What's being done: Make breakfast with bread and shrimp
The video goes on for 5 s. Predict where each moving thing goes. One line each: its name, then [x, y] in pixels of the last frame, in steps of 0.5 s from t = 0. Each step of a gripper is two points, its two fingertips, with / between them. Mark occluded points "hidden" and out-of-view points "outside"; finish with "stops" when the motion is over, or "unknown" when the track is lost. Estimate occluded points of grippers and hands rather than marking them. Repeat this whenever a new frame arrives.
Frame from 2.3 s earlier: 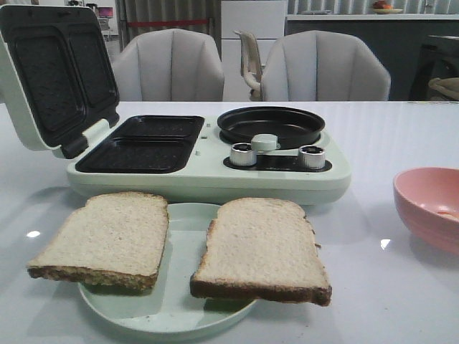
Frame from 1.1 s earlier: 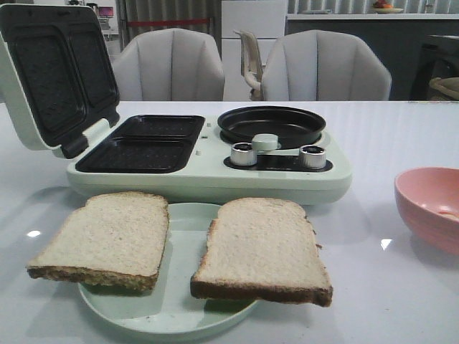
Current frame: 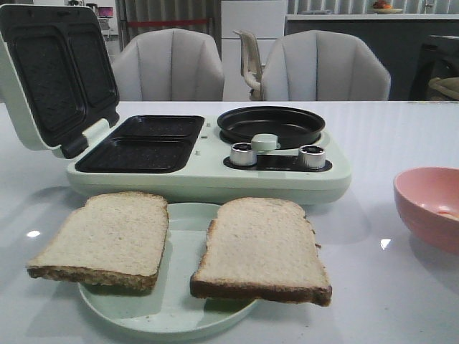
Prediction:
bread slice with light crust: [106, 239] [106, 239] [106, 239] [106, 239] [106, 239] [110, 235] [107, 224] [102, 123] [119, 69] [148, 64] [165, 76]
robot's left gripper: outside outside outside outside [49, 212]/[34, 291] [69, 219]/[61, 269] [60, 235]/[57, 255] [5, 99]/[10, 121] outside/[17, 13] [84, 6]/[89, 21] [125, 35]/[129, 46]

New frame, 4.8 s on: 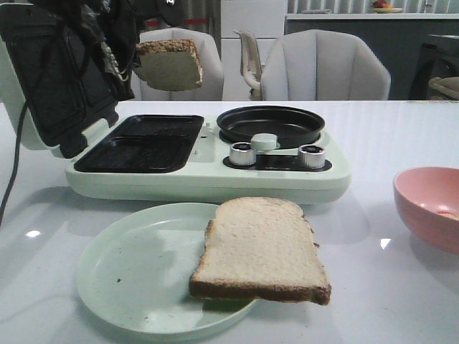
bread slice with light crust: [167, 64] [162, 97] [160, 110] [160, 116] stops
bread slice with dark crust: [261, 252] [261, 252] [261, 252] [261, 252] [261, 252] [261, 252] [261, 252] [261, 252] [261, 252] [260, 252] [245, 194]
robot's left gripper: [118, 20]/[123, 32] [128, 74]/[131, 85] [126, 72]/[132, 90] [128, 65]/[135, 86] [89, 13]/[111, 34] outside outside outside stops
robot's right gripper: outside outside outside outside outside outside outside [355, 165]/[413, 199] [286, 243]/[339, 269] [259, 241]/[305, 264] [264, 195]/[287, 207]

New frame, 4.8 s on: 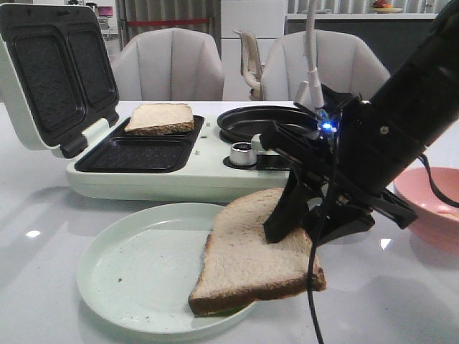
bread slice with dark crust: [256, 253] [231, 119] [132, 60] [131, 88] [132, 118] [133, 147] stops
robot's right gripper: [266, 239]/[290, 251] [245, 102]/[266, 118] [145, 35]/[163, 51] [122, 105]/[151, 125] [169, 76]/[205, 89] outside outside outside stops

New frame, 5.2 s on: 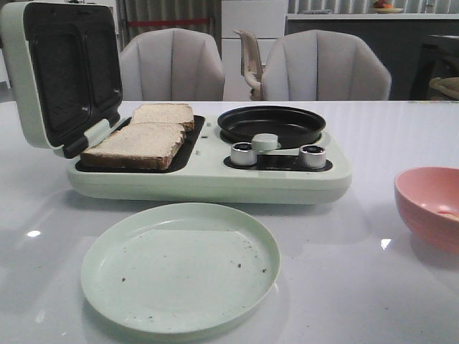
mint green sandwich maker lid: [63, 75] [138, 125] stops
pink bowl: [437, 208] [437, 208] [437, 208] [437, 208] [437, 208] [437, 208] [434, 195] [431, 181] [384, 61] [322, 18] [303, 7]
orange and white shrimp: [448, 216] [448, 216] [448, 216] [448, 216] [448, 216] [448, 216] [446, 203] [444, 190] [382, 82] [315, 41] [281, 76]
robot's left gripper: outside [47, 13]/[54, 8] [10, 26]/[19, 24] outside outside outside outside outside outside outside outside
robot's right gripper: outside outside outside outside outside outside outside outside [426, 38]/[442, 31] outside outside

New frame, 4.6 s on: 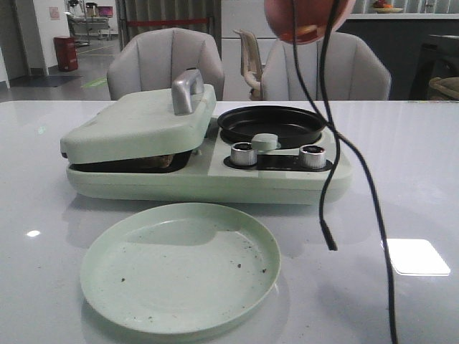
pink bowl: [309, 10] [302, 6] [316, 11] [425, 49] [436, 174] [436, 201] [435, 206] stops
orange and white shrimp: [301, 33] [275, 87] [255, 131] stops

